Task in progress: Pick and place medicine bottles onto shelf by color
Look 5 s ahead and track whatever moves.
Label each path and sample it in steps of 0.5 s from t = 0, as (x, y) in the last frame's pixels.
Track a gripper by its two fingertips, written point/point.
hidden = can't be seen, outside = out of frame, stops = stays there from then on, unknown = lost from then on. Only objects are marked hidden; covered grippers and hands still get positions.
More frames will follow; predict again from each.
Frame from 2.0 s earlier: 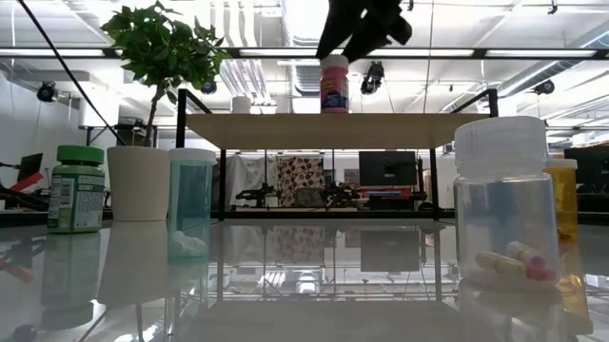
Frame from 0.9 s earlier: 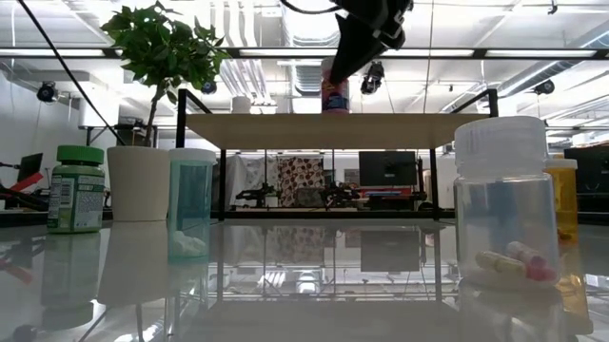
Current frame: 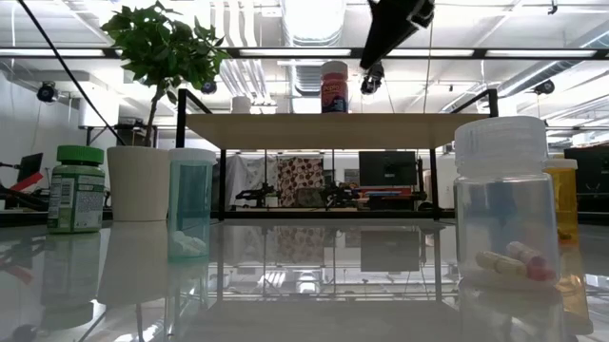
green caffeine bottle: (77, 189) (77, 189) (77, 189) (77, 189) (77, 189) (78, 189) (80, 190) (83, 190) (82, 135) hidden hidden
robot's left gripper: outside outside outside (47, 124)/(48, 123) (69, 132)/(86, 125) (69, 143)/(91, 135) (71, 153)/(93, 148) (75, 162)/(91, 162) (89, 103)/(87, 86) outside outside
robot's right gripper: (360, 67)/(361, 67) outside outside outside outside outside outside outside outside outside outside

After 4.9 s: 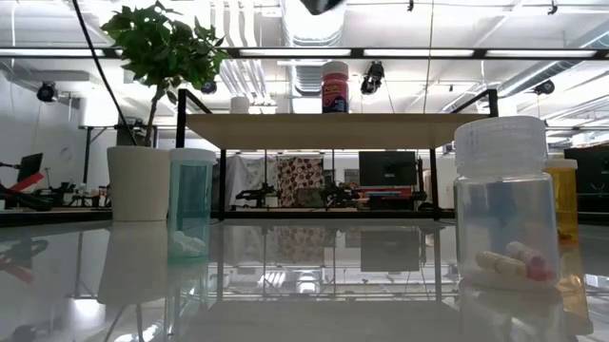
green caffeine bottle: hidden hidden hidden (420, 30) (414, 48) (405, 76) (398, 95) (394, 94) (394, 85) hidden hidden
robot's right gripper: outside outside outside (386, 9)/(395, 20) (402, 70)/(420, 79) (385, 85)/(409, 92) (383, 89)/(407, 96) (386, 76)/(408, 89) (390, 77)/(408, 87) outside outside

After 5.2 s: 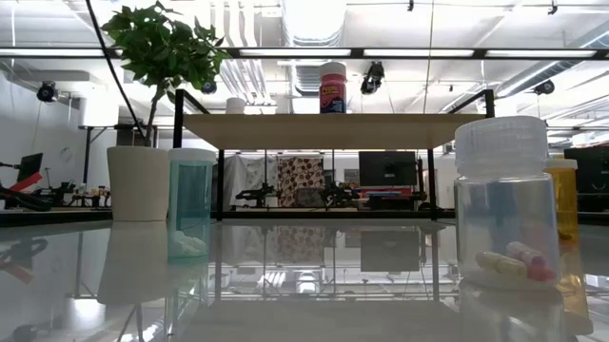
green caffeine bottle: hidden hidden hidden hidden hidden hidden (301, 14) (309, 12) (348, 22) (422, 48) (403, 47)
robot's left gripper: outside outside outside outside outside (307, 33)/(305, 9) (316, 11)/outside (318, 7)/outside outside outside outside
robot's right gripper: outside outside outside outside outside outside outside outside outside (407, 21)/(424, 32) (384, 18)/(404, 25)

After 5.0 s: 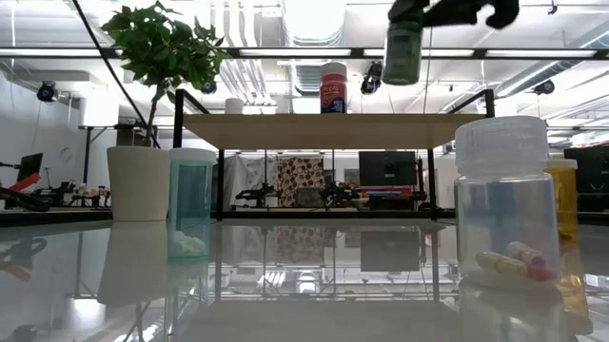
green caffeine bottle: (403, 45) (395, 78) (396, 81) (398, 83) (398, 83) (400, 83) (406, 85) (412, 87) (406, 84) (401, 83) (400, 83)
robot's right gripper: (385, 19)/(405, 26) (375, 51)/(395, 56) (376, 63)/(399, 68) (374, 21)/(399, 35) (389, 17)/(389, 18) (379, 50)/(379, 50) (400, 62)/(400, 62) (426, 59)/(426, 59) (415, 61)/(415, 61) (402, 44)/(402, 44) (385, 59)/(385, 59)

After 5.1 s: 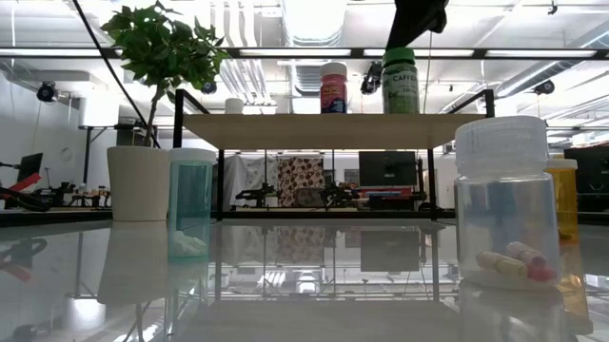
green caffeine bottle: (400, 83) (415, 83) (429, 84) stops
translucent blue pill bottle: (190, 202) (190, 202) (190, 202) (190, 202) (190, 202) (192, 168) (197, 95) (204, 75) (213, 82) (221, 88) (221, 89)
robot's left gripper: outside outside outside (219, 89)/(184, 50) (216, 176)/(177, 166) (212, 177)/(193, 171) (206, 100)/(199, 88) (241, 44)/(245, 36) (229, 68)/(235, 63) (224, 80)/(230, 75) (224, 81)/(230, 77)
robot's right gripper: (385, 60)/(385, 60) (413, 60)/(413, 60) (409, 11)/(409, 11) outside outside outside outside outside outside outside outside

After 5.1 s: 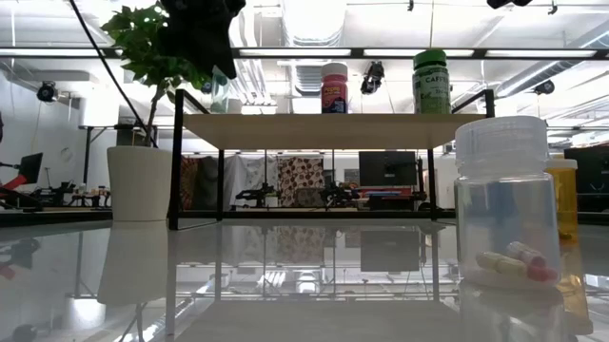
clear bottle with capsules: (504, 203) (504, 203) (504, 203) (504, 203) (504, 203) (499, 203) (482, 84) hidden hidden hidden (282, 107)
robot's left gripper: (224, 81)/(231, 76) (221, 83)/(231, 75) (226, 50)/(235, 39) outside outside outside outside outside outside outside outside
robot's right gripper: outside (481, 0)/(480, 0) outside outside/(467, 34) (548, 91)/(451, 124) (504, 152)/(444, 160) (499, 53)/(459, 82) outside (290, 11)/(296, 19) (272, 96)/(279, 100) (272, 104)/(278, 108)

